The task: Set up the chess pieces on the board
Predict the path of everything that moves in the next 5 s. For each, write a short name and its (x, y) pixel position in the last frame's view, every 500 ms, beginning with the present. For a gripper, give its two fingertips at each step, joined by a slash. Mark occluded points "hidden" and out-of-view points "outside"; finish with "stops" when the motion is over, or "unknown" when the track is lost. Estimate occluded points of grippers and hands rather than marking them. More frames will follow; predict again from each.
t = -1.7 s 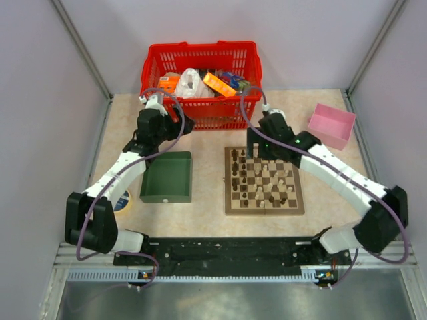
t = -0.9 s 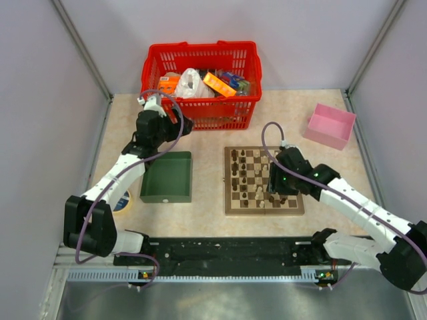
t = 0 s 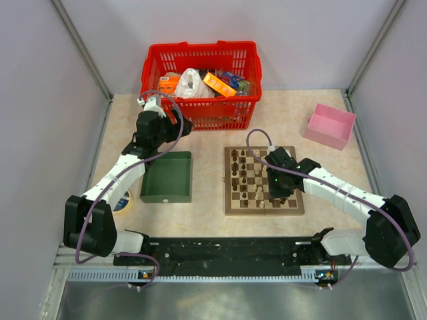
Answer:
dark chess knight: (271, 199) (271, 199) (268, 184) (244, 187) (236, 191) (234, 193) stops
robot's left gripper: (174, 130)/(192, 123) (173, 131)/(192, 124) (173, 131)/(191, 125) (169, 132)/(187, 124) (158, 137)/(177, 127) stops
robot's right gripper: (270, 196)/(275, 196) (271, 196)/(274, 196) (271, 184)/(271, 184) (243, 183)/(243, 183) (234, 189)/(234, 189) (234, 192)/(235, 192) (236, 192)/(236, 192) (235, 193)/(237, 192) (232, 187)/(238, 184) (274, 197)/(282, 198) (279, 198)/(287, 199)

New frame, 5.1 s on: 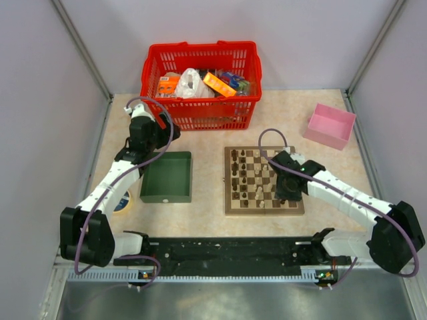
dark chess rook: (283, 201) (283, 201) (283, 200) (277, 198) (250, 191) (238, 201) (236, 203) stops
robot's left gripper: (161, 137)/(178, 128) (161, 137)/(179, 128) (161, 138)/(179, 128) (161, 137)/(179, 128) (162, 139)/(179, 129) (161, 139)/(178, 130) (160, 140)/(178, 130) (160, 140)/(178, 130) (160, 140)/(178, 130) (156, 128)/(174, 118) (144, 104)/(163, 91)
robot's right gripper: (280, 197)/(288, 198) (280, 195)/(286, 196) (281, 197)/(286, 198) (281, 192)/(283, 192) (247, 190)/(249, 190) (237, 198)/(239, 197) (235, 201)/(236, 200) (232, 201)/(236, 199) (230, 197)/(236, 194) (259, 153)/(267, 153) (286, 142)/(294, 143)

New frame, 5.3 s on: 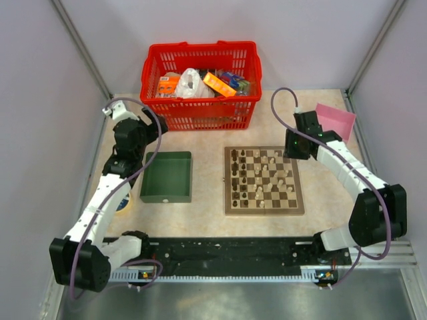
white chess piece: (286, 173) (286, 173) (286, 173) (286, 173) (286, 167) (288, 159) (286, 153) stops
robot's right gripper: (285, 155)/(293, 156) (285, 170)/(293, 171) (284, 170)/(290, 171) (285, 171)/(289, 171) (287, 168)/(289, 168) (287, 155)/(290, 156) (286, 149)/(289, 149) (283, 148)/(289, 149) (283, 137)/(291, 138) (288, 158)/(298, 160) (290, 184)/(300, 187)

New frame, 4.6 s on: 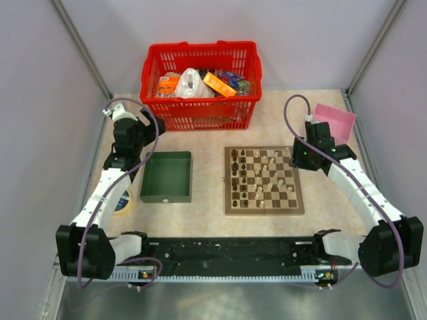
white chess piece: (290, 189) (290, 189) (290, 189) (290, 189) (291, 179) (291, 164) (288, 160) (287, 159) (287, 159) hidden hidden
robot's right gripper: (291, 164)/(300, 165) (290, 185)/(299, 188) (285, 187)/(293, 189) (288, 188)/(292, 189) (292, 179)/(295, 180) (292, 162)/(295, 162) (288, 156)/(291, 157) (285, 156)/(291, 157) (291, 146)/(301, 148) (279, 169)/(290, 170) (275, 175)/(285, 176)

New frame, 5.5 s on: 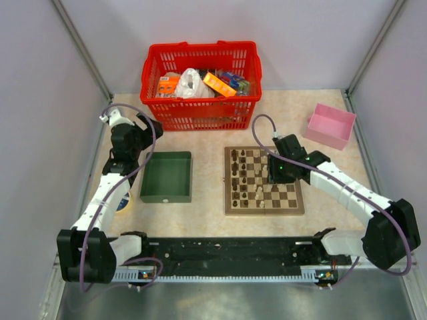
tall white chess piece: (270, 187) (270, 187) (270, 187) (270, 187) (270, 183) (278, 167) (293, 170) (292, 175) (290, 178) stops
robot's right gripper: (268, 181)/(276, 181) (267, 184)/(273, 184) (267, 185)/(271, 185) (266, 185)/(272, 185) (268, 185)/(270, 185) (278, 159)/(281, 159) (291, 173)/(294, 173) (290, 175)/(293, 175) (290, 176)/(293, 176) (289, 176)/(295, 176) (285, 160)/(295, 161)

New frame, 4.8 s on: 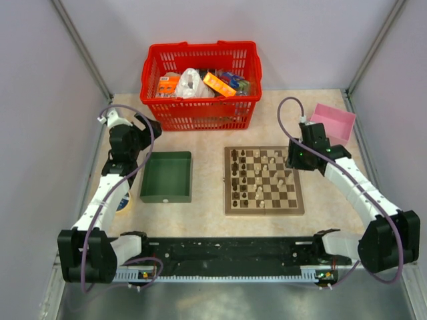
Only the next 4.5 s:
tall white chess piece: (280, 183) (280, 183) (280, 183) (280, 180) (281, 164) (288, 161) (288, 166) (288, 170) stops
robot's right gripper: (288, 164)/(298, 165) (275, 169)/(285, 170) (276, 181)/(285, 181) (279, 181)/(281, 181) (283, 160)/(285, 160) (290, 158)/(292, 158) (289, 163)/(291, 164) (290, 167)/(292, 167) (289, 168)/(292, 168) (287, 167)/(296, 169)

